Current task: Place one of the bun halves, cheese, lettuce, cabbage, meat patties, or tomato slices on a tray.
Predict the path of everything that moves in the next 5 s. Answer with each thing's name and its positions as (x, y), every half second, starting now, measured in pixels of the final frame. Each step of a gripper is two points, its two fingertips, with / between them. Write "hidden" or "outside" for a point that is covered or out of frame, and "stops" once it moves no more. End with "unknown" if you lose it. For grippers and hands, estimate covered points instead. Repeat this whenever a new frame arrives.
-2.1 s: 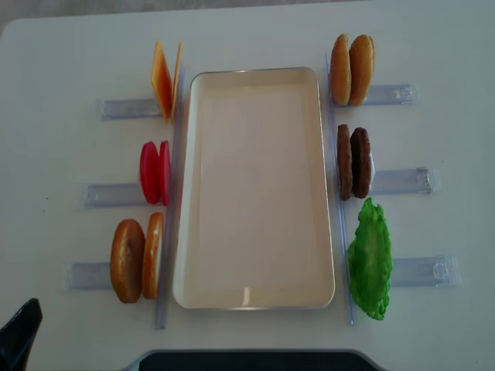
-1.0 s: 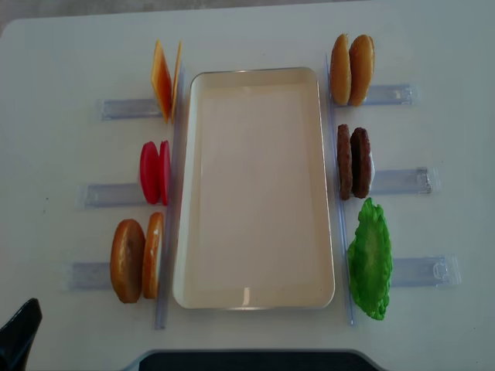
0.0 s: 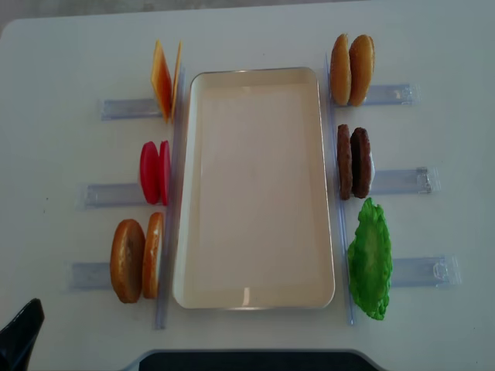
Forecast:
robot's left gripper: outside/(24, 303) outside/(27, 308) outside/(17, 271) outside/(23, 232) outside/(32, 214) outside/(45, 213) outside/(49, 211) (2, 229)/(65, 215) (18, 231)/(79, 217) (68, 250)/(131, 238) (90, 265)/(154, 250)

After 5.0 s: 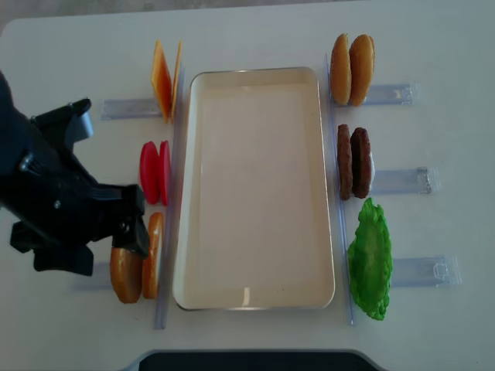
toasted bun half: (153, 255) (153, 255) (153, 255) (153, 255) (153, 255) (153, 255) (153, 255) (154, 256) (153, 250) (149, 236) (131, 196)
robot's left gripper: (94, 265)/(158, 250) (128, 259)/(187, 243) (135, 255)/(192, 240) (139, 250)/(196, 235) (142, 257)/(198, 245) (143, 256)/(199, 244) (140, 260)/(197, 250) (154, 258)/(182, 253) (155, 260)/(167, 258) (153, 230)/(165, 228) (125, 195)/(137, 193)

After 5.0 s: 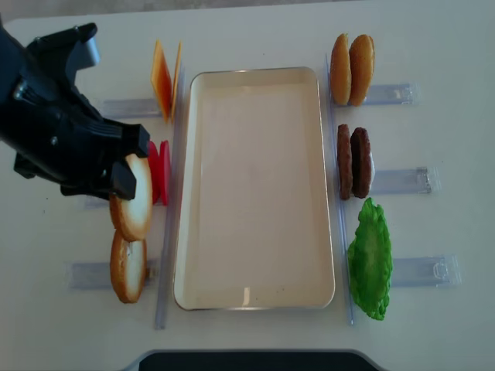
toasted bun half: (131, 196) (138, 194) (197, 192) (217, 188) (245, 194) (249, 198) (252, 203) (254, 205) (255, 204) (262, 207) (261, 214)
robot's left gripper: (126, 195)/(138, 194) (143, 194)/(154, 193) (217, 210)/(226, 208) (233, 195)/(239, 192) (260, 204)/(265, 200) (275, 204)/(281, 201) (278, 210)/(284, 206) (272, 211)/(278, 208) (274, 210)/(280, 206) (284, 212)/(289, 208) (280, 220)/(285, 216)

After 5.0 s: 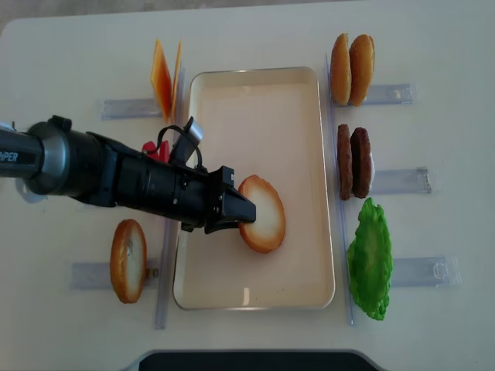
toasted bun half: (261, 214) (259, 219) (257, 223) (255, 225) (255, 226) (255, 227) (255, 228) (256, 230) (257, 232) (258, 232) (256, 217)
robot's left gripper: (280, 220)/(285, 216) (275, 230)/(283, 224) (267, 236)/(283, 226) (263, 237)/(283, 226) (260, 239)/(281, 228) (259, 241)/(280, 230) (257, 245)/(278, 234) (257, 248)/(278, 238) (261, 255)/(281, 246) (262, 257)/(275, 252) (257, 232)/(265, 229)

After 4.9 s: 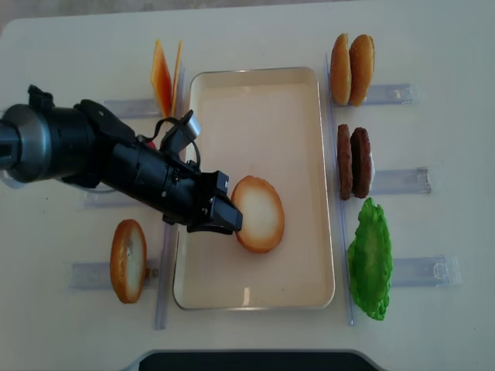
toasted bun half: (258, 214) (254, 223) (251, 227) (248, 232) (247, 237) stops
robot's left gripper: (260, 229)/(268, 226) (255, 239)/(263, 236) (253, 240)/(262, 236) (237, 255)/(253, 250) (239, 258)/(254, 253) (242, 227)/(248, 226) (175, 177)/(176, 177) (117, 158)/(117, 158) (31, 161)/(31, 161) (20, 163)/(20, 163) (17, 165)/(17, 165)

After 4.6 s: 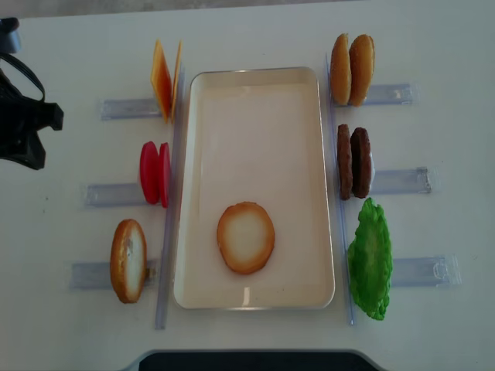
robot's left gripper: (19, 163)/(19, 163) (17, 170)/(17, 170) (11, 179)/(46, 180) (0, 180)/(55, 178) outside/(16, 139) outside outside outside/(9, 303) outside/(32, 306) outside/(26, 304) unknown

